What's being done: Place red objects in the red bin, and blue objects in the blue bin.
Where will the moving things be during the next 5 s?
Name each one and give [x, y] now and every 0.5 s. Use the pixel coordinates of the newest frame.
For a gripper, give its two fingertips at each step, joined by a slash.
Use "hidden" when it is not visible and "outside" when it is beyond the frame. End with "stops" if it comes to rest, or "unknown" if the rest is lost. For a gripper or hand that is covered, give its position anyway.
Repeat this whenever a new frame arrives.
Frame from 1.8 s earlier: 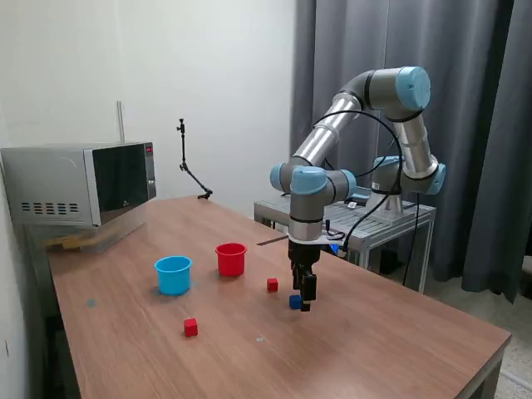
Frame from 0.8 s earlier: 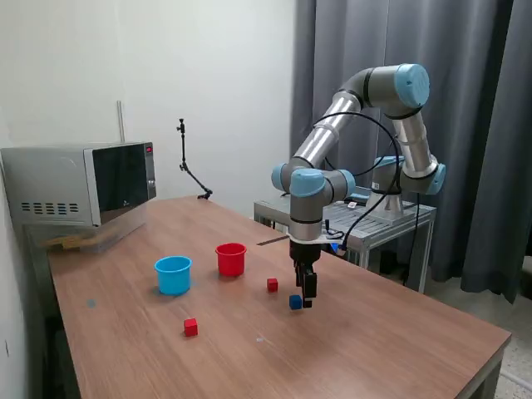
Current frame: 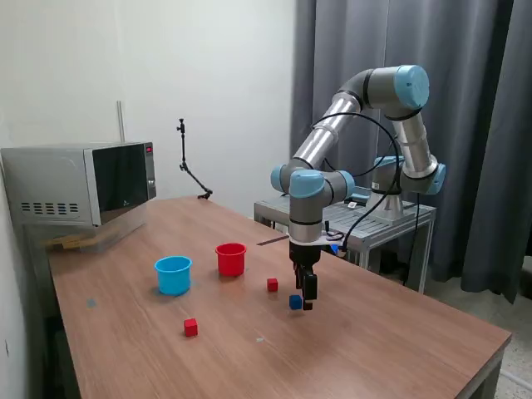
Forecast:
blue cube: [295, 302] [295, 302] [295, 302] [295, 302] [295, 302] [295, 302] [296, 302] [296, 303] [297, 303] [277, 281] [257, 259]
gripper: [300, 289]/[307, 309] [302, 291]/[309, 311] [303, 292]/[310, 312] [302, 292]/[309, 312] [298, 291]/[305, 310] [296, 292]/[302, 312] [295, 293]/[302, 312] [296, 293]/[304, 313] [300, 307]/[300, 307] [291, 298]/[291, 298] [261, 265]/[261, 265]

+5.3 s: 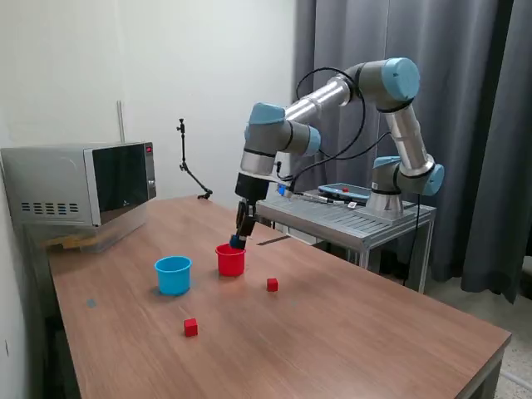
blue cube: [236, 242] [215, 232] [205, 234] [194, 232] [190, 237] [185, 240] [183, 242] [183, 245] [182, 247] stops
gripper: [240, 247]/[240, 247] [219, 237]/[219, 237] [207, 238]/[207, 238] [196, 235]/[196, 235] [193, 243]/[193, 243] [188, 244]/[188, 244] [185, 247]/[185, 247] [185, 251]/[185, 251] [185, 252]/[185, 252] [182, 250]/[182, 250] [180, 252]/[180, 252]

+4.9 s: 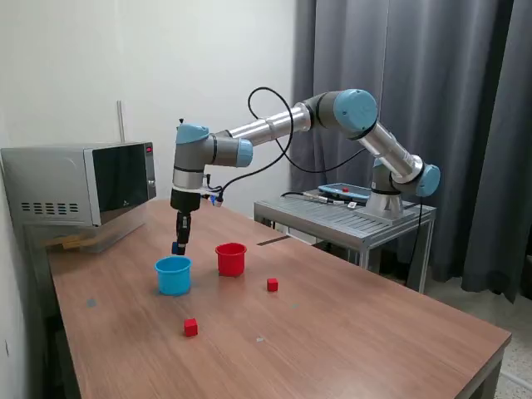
gripper: [180, 252]/[180, 252] [181, 254]/[181, 254] [182, 247]/[182, 256] [184, 244]/[185, 258] [210, 233]/[214, 246] [238, 238]/[246, 252] [260, 238]/[270, 251] [239, 241]/[248, 254] [228, 252]/[238, 266] [224, 265]/[236, 280] [228, 284]/[245, 300]

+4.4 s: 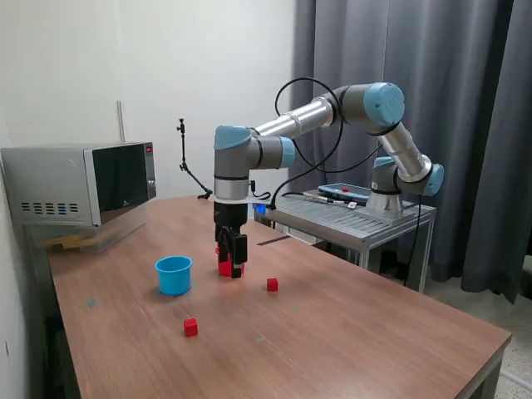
gripper: [224, 262]/[236, 277] [228, 282]/[244, 298] [224, 285]/[242, 301] [210, 283]/[228, 298] [198, 285]/[216, 299] [200, 301]/[219, 316] [199, 306]/[216, 322] [198, 308]/[212, 324] [196, 311]/[210, 328] [194, 310]/[208, 327] [192, 314]/[205, 331]

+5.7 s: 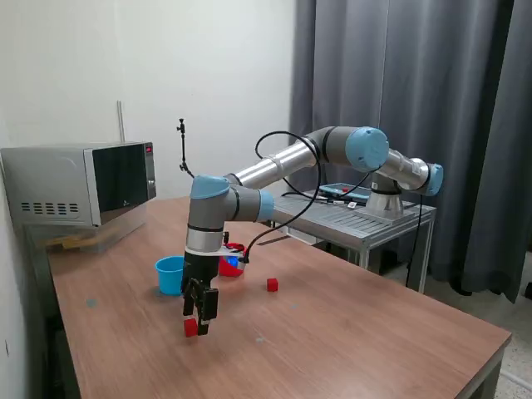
red cube: [190, 327] [190, 327] [190, 327] [190, 327] [190, 327] [190, 327] [190, 327] [190, 328] [190, 327] [187, 312] [192, 283]
gripper: [188, 315]/[202, 333] [190, 317]/[203, 335] [191, 319]/[204, 337] [190, 318]/[203, 336] [187, 316]/[200, 334] [188, 317]/[201, 335] [188, 317]/[200, 334] [191, 326]/[195, 332] [192, 330]/[192, 330] [187, 315]/[187, 315] [193, 285]/[193, 285]

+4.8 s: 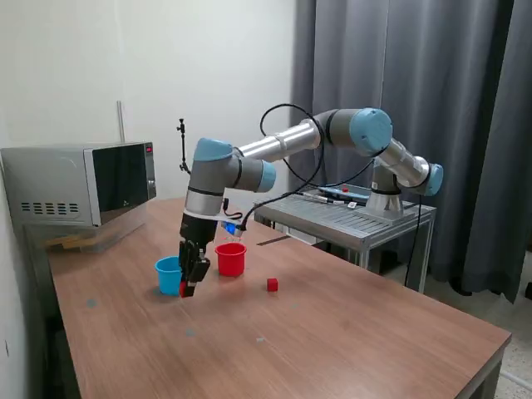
red cube: [185, 289] [202, 273] [209, 256] [214, 240] [225, 231] [236, 224] [238, 226] [240, 227] [242, 229] stops
gripper: [187, 293]/[187, 293] [203, 277]/[203, 277] [209, 259]/[209, 259] [215, 243]/[215, 243] [222, 233]/[222, 233] [236, 227]/[236, 227] [248, 229]/[248, 229] [246, 229]/[246, 229] [242, 232]/[242, 232] stops

